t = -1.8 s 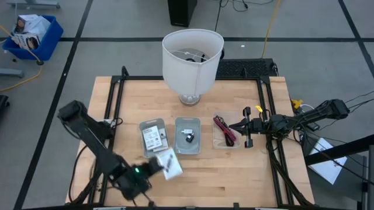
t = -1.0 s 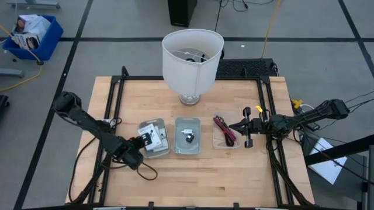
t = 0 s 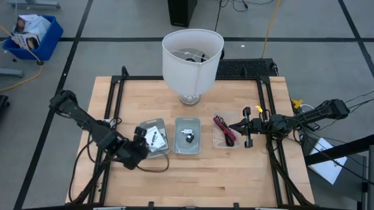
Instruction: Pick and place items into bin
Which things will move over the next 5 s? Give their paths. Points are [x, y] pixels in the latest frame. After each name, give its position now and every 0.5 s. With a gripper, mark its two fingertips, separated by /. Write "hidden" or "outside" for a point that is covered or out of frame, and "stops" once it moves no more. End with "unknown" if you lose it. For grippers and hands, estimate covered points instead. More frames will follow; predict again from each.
robot's left gripper: [149, 144]/[146, 151] [149, 154]/[148, 162] [150, 153]/[149, 159] [145, 159]/[145, 159] [146, 155]/[145, 160] [151, 151]/[148, 164] [152, 142]/[153, 152] [153, 154]/[153, 154] [150, 145]/[150, 146] stops
robot's right gripper: [229, 126]/[229, 126] [229, 126]/[229, 126] [229, 125]/[229, 125] [229, 125]/[229, 125] [229, 125]/[229, 125] [229, 126]/[229, 126] [229, 130]/[229, 130] [228, 139]/[228, 139] [227, 152]/[226, 149] [223, 153]/[223, 145] [226, 148]/[227, 141]

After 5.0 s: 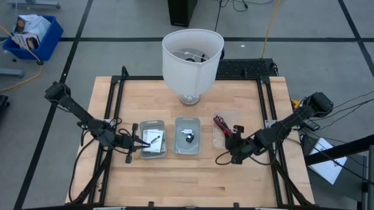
robot's left gripper: [151, 146]/[150, 147] [151, 146]/[150, 147] [151, 146]/[150, 147] [151, 146]/[150, 147] [151, 140]/[151, 141] [153, 132]/[153, 132] [148, 128]/[148, 128] [146, 127]/[146, 127] [145, 128]/[145, 128] [145, 127]/[145, 127] [145, 123]/[145, 125]
robot's right gripper: [226, 148]/[227, 141] [228, 146]/[228, 145] [229, 151]/[229, 151] [228, 154]/[229, 152] [226, 156]/[225, 150] [226, 139]/[226, 139] [235, 130]/[235, 130] [237, 129]/[237, 129] [235, 128]/[235, 128] [235, 125]/[235, 125] [235, 124]/[235, 124]

